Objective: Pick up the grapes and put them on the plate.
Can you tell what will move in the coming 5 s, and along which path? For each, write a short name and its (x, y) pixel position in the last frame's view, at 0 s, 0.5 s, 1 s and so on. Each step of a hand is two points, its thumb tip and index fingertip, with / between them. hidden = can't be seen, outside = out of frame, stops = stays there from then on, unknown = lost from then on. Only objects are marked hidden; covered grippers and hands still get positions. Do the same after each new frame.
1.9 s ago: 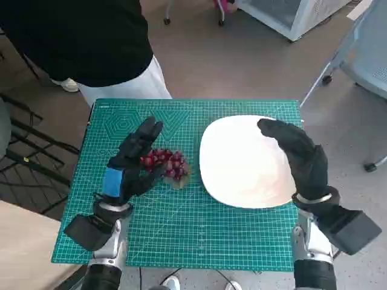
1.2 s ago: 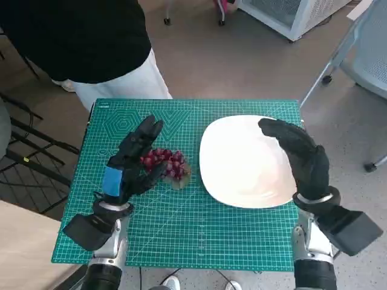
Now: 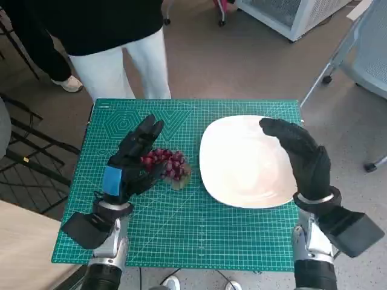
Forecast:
left black-gloved robot hand: (163, 166)/(161, 122) (160, 173)/(163, 124) (158, 184)/(165, 127) (158, 189)/(167, 129) (160, 185)/(169, 129) (165, 179)/(173, 129) (167, 179)/(175, 131) (169, 179)/(177, 133) (171, 179)/(179, 135) (169, 175)/(178, 134) (169, 170)/(179, 138)
human hand: outside outside outside (175, 8)/(179, 14) (168, 9)/(169, 15) (172, 15)/(173, 20) stops

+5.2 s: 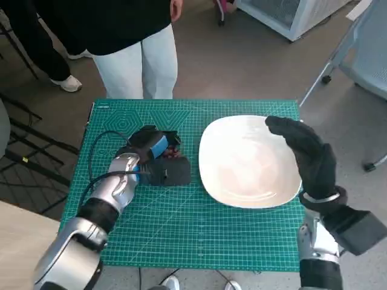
bunch of red grapes: (158, 159) (157, 159) (157, 158) (157, 158) (157, 158) (156, 161) (157, 155) (158, 148) (164, 141) (203, 138) (225, 141)
left black-gloved robot hand: (169, 169)/(179, 142) (167, 167)/(175, 152) (167, 167)/(175, 152) (167, 167)/(175, 152) (167, 167)/(175, 152) (166, 169)/(174, 156) (167, 165)/(178, 149) (168, 159)/(181, 141) (173, 153)/(187, 133) (213, 151)/(226, 131) (235, 153)/(247, 136)
right black-gloved robot hand: (327, 145)/(267, 121) (327, 144)/(267, 120) (327, 143)/(267, 119) (328, 143)/(267, 119) (329, 143)/(268, 118) (328, 141)/(267, 117) (328, 141)/(267, 117) (330, 140)/(269, 116) (334, 140)/(272, 114) (345, 144)/(279, 114) (353, 149)/(285, 115)

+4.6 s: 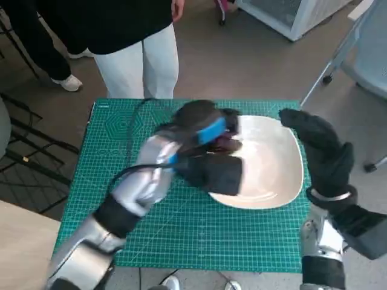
bunch of red grapes: (213, 138) (228, 142) (244, 147) (251, 151) (248, 157) (247, 160) stops
left black-gloved robot hand: (223, 150)/(235, 131) (238, 154)/(250, 138) (253, 157)/(265, 144) (262, 161)/(276, 146) (261, 164)/(280, 137) (254, 163)/(281, 123) (245, 151)/(266, 102) (220, 141)/(225, 86) (184, 140)/(182, 93) (179, 143)/(178, 97) (174, 146)/(174, 100)
right black-gloved robot hand: (348, 144)/(281, 114) (354, 150)/(287, 116) (361, 155)/(292, 118) (364, 158)/(294, 119) (361, 157)/(292, 119) (358, 155)/(290, 120) (356, 152)/(288, 118) (354, 150)/(287, 116) (352, 150)/(286, 116) stops
human hand: (173, 15)/(175, 21) (172, 15)/(174, 21) (172, 16)/(173, 22) (172, 16)/(173, 22) (173, 15)/(174, 21) (172, 16)/(173, 22) (169, 16)/(171, 22) (170, 15)/(172, 21) (174, 15)/(175, 21) (169, 20)/(170, 26) (164, 24)/(165, 30)

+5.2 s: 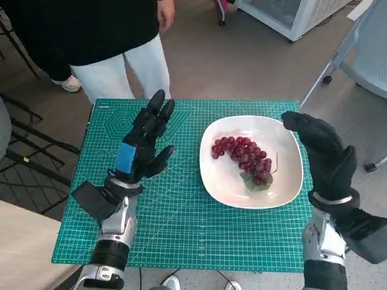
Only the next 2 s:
left black-gloved robot hand: (172, 147)/(172, 101) (174, 149)/(173, 104) (175, 150)/(173, 106) (175, 152)/(173, 108) (174, 153)/(173, 110)
human hand: (161, 26)/(163, 32) (152, 32)/(154, 38) (144, 39)/(147, 45) (142, 46)/(144, 52) (140, 50)/(143, 57)

